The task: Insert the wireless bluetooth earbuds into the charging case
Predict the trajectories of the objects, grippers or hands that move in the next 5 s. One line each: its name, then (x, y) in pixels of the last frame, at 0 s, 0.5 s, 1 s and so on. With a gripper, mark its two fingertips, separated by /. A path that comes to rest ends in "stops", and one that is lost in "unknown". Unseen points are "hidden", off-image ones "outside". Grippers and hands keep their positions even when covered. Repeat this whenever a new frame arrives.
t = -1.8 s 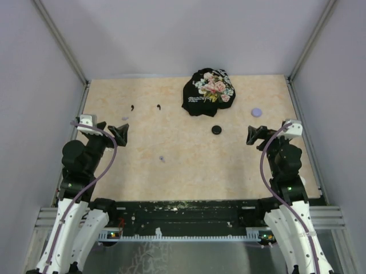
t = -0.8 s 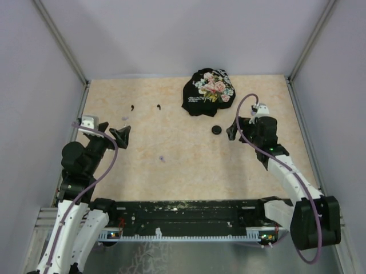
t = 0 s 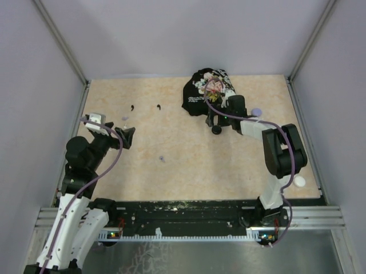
black round charging case: (216, 130) (216, 132) (215, 139) hidden hidden hidden hidden hidden hidden (192, 137) (187, 140)
robot's left gripper: (115, 123)/(134, 128) (116, 123)/(135, 128) (117, 123)/(136, 128) (117, 123)/(136, 128) (117, 123)/(136, 128) (117, 123)/(136, 128) (119, 124)/(137, 129) (129, 126)/(146, 131) (145, 127)/(157, 132) (164, 132)/(173, 138) (162, 124)/(172, 130)
robot's right gripper: (206, 122)/(221, 120) (200, 130)/(214, 126) (194, 143)/(208, 135) (204, 137)/(223, 135) (206, 140)/(222, 144) (208, 138)/(220, 142) (209, 138)/(219, 141) (207, 138)/(216, 137) (199, 133)/(208, 129) (187, 140)/(194, 132) (184, 144)/(189, 134)

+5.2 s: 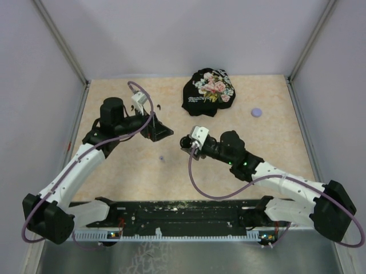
black round charging case: (185, 142) (180, 141) (179, 139) (178, 136) (174, 133) (174, 133) (178, 138) (179, 139) (180, 139) (182, 139) (183, 138)
robot's left gripper: (163, 124)/(173, 132) (172, 130)/(177, 135) (178, 135)/(181, 137) (178, 135)/(180, 137) (170, 130)/(171, 132) (173, 132)/(175, 135) (176, 136)/(177, 140) (178, 136)/(178, 139) (178, 138)/(178, 141) (177, 131)/(176, 141) (180, 130)/(179, 141)
robot's right gripper: (181, 147)/(186, 136) (176, 145)/(180, 134) (175, 143)/(180, 131) (175, 145)/(185, 125) (181, 141)/(196, 122) (180, 142)/(193, 123) (181, 145)/(187, 128) (179, 147)/(181, 136) (179, 143)/(179, 140) (183, 142)/(183, 138) (185, 140)/(186, 137)

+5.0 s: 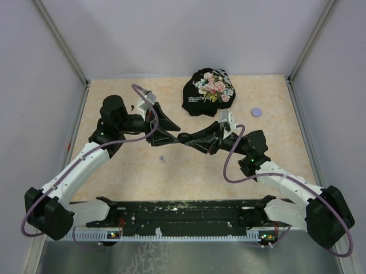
black round charging case: (184, 138) (186, 136) (187, 135) (189, 135) (192, 136) (195, 136) (198, 136) (198, 136) (198, 137) (197, 139) (196, 140)
robot's left gripper: (180, 130)/(179, 141) (183, 129)/(182, 138) (186, 129)/(185, 136) (186, 125)/(187, 131) (184, 120)/(187, 127) (154, 108)/(164, 110) (147, 102)/(157, 101) (141, 104)/(149, 102) (148, 105)/(156, 103) (156, 105)/(163, 104) (157, 106)/(161, 106)
robot's right gripper: (185, 140)/(186, 137) (187, 139)/(187, 135) (187, 137)/(188, 134) (187, 140)/(188, 136) (190, 142)/(191, 138) (195, 140)/(197, 137) (198, 140)/(200, 137) (198, 140)/(200, 137) (198, 141)/(200, 139) (197, 143)/(199, 140) (196, 145)/(198, 142)

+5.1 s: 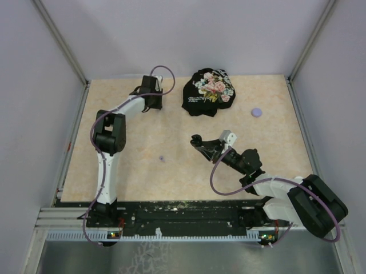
black earbud: (158, 107) (158, 118) hidden hidden (160, 136) (160, 136) (161, 136) (161, 136) (161, 136) (161, 136) hidden
robot's left gripper: (157, 106)/(161, 106) (157, 115)/(159, 116) (160, 134)/(163, 135) (155, 136)/(160, 139) (148, 136)/(154, 138) (157, 134)/(163, 135) (161, 133)/(165, 134) (161, 134)/(164, 135) (160, 135)/(164, 136) (162, 135)/(164, 136) (172, 122)/(173, 122)

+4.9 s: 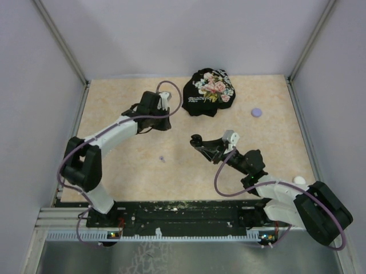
black round charging case: (196, 140) (196, 134) (194, 126) stops
robot's left gripper: (169, 127)/(170, 127) (177, 117)/(178, 118) (179, 117)/(180, 118) (188, 119)/(189, 120) (193, 122)/(194, 122) (193, 122)/(194, 123) (194, 122)/(195, 123) (195, 123)/(195, 124) (193, 123)/(194, 124) stops
robot's right gripper: (196, 145)/(198, 142) (196, 138)/(198, 135) (194, 130)/(196, 127) stops

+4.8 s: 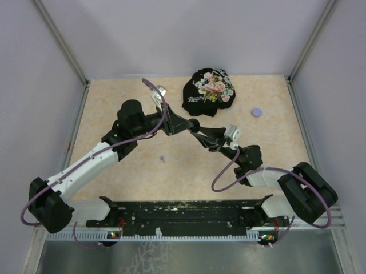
black round charging case: (194, 126) (193, 126) (192, 126) (192, 127) (190, 129) (188, 133) (188, 134) (191, 133) (196, 134) stops
robot's left gripper: (191, 122)/(192, 123) (191, 122)/(192, 123) (190, 123)/(193, 126) (192, 123)/(195, 126) (192, 125)/(194, 130) (195, 127)/(196, 133) (190, 121)/(193, 128) (164, 111)/(173, 116) (136, 110)/(146, 111) (127, 107)/(135, 106) (126, 105)/(132, 104)
robot's right gripper: (192, 130)/(194, 127) (192, 131)/(194, 127) (190, 132)/(192, 129) (189, 132)/(191, 128) (189, 133)/(191, 130) (187, 136)/(188, 132) (185, 138)/(187, 134) (191, 138)/(193, 134) (195, 138)/(198, 135) stops

